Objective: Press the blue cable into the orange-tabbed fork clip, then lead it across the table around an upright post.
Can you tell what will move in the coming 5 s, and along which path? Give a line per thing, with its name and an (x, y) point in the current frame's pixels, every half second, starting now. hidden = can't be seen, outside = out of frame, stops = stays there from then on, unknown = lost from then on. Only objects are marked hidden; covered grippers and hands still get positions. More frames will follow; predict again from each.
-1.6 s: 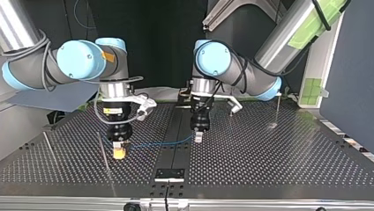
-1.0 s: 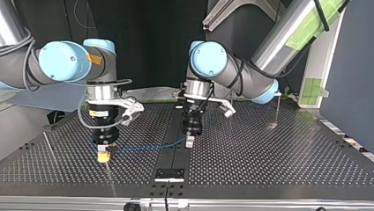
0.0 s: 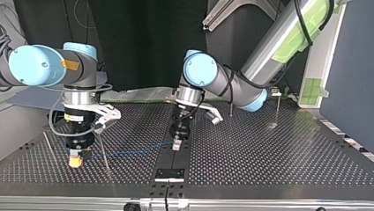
blue cable: (143, 149) (136, 150) (129, 150) (124, 151) (120, 150) (117, 149) (120, 147) (125, 146) (131, 147) (129, 147) (126, 147)
robot's left gripper: (177, 149) (167, 152) (156, 150) (147, 150) (141, 152) (138, 152) (141, 150) (154, 147) (164, 148) (162, 147) (159, 144)
robot's right gripper: (80, 158) (67, 158) (59, 159) (54, 157) (49, 155) (45, 151) (54, 147) (59, 143) (78, 125) (87, 117) (93, 104)

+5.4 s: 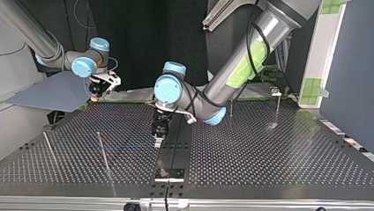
blue cable: (124, 146) (121, 142) (120, 141) (118, 138) (117, 132) (124, 94) (141, 69) (154, 65) (155, 65) (157, 68) (157, 71)
robot's left gripper: (157, 142) (158, 141) (158, 140) (156, 138) (148, 133) (134, 123) (134, 122) (144, 127) (148, 128) (151, 127) (153, 127)
robot's right gripper: (97, 96) (103, 76) (105, 78) (106, 82) (111, 75) (116, 66) (122, 54) (126, 39) (126, 34) (126, 40) (124, 49)

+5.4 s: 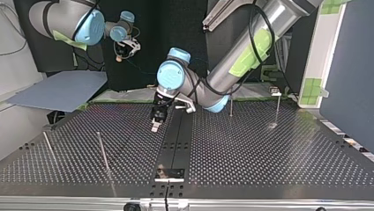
blue cable: (157, 75) (155, 78) (153, 82) (153, 83) stops
robot's left gripper: (155, 127) (157, 126) (158, 125) (164, 132) (143, 140) (135, 134) (134, 121) (131, 117) (123, 120) (129, 121) (140, 125)
robot's right gripper: (121, 58) (116, 71) (114, 76) stops

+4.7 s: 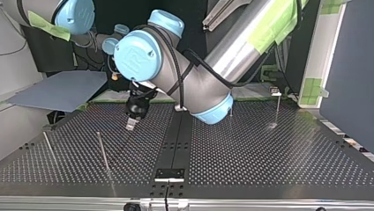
blue cable: (152, 85) (152, 85) (152, 85) (152, 85) (152, 85) (151, 87) (150, 91) (147, 97) (143, 101) (137, 105) (134, 106)
robot's left gripper: (133, 123) (143, 126) (143, 125) (138, 125) (137, 125) (141, 126) (148, 128) (148, 128) (141, 120) (138, 117) (139, 112)
robot's right gripper: (117, 76) (117, 76) (117, 76) (117, 76) (117, 76) (114, 81) (108, 87) (102, 96) (93, 105) (77, 115) (72, 117)

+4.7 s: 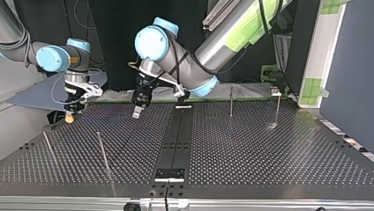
blue cable: (134, 106) (133, 107) (132, 107) (132, 109) (131, 109) (131, 109) (131, 109) (132, 108) (134, 108) (136, 111) (138, 113)
robot's left gripper: (138, 113) (139, 110) (136, 108) (131, 99) (124, 95) (118, 93) (114, 95) (122, 102) (125, 109) (131, 116) (138, 123)
robot's right gripper: (73, 117) (72, 116) (71, 121) (75, 121) (76, 121) (76, 118) (86, 114) (87, 114) (91, 113) stops

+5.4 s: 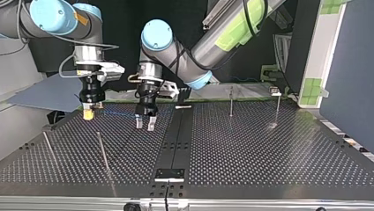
blue cable: (141, 116) (141, 119) (141, 122) (137, 127) (123, 140) (120, 147) (121, 151) (121, 153) (125, 154) (129, 155) (130, 153)
robot's left gripper: (145, 128) (150, 126) (153, 131) (144, 134) (130, 148) (125, 156) (126, 158) (124, 162) (131, 158) (139, 160) (143, 156)
robot's right gripper: (93, 114) (92, 114) (87, 116) (67, 123) (42, 134) (43, 137) (43, 136) (43, 136) (54, 136) (62, 133) (74, 127)

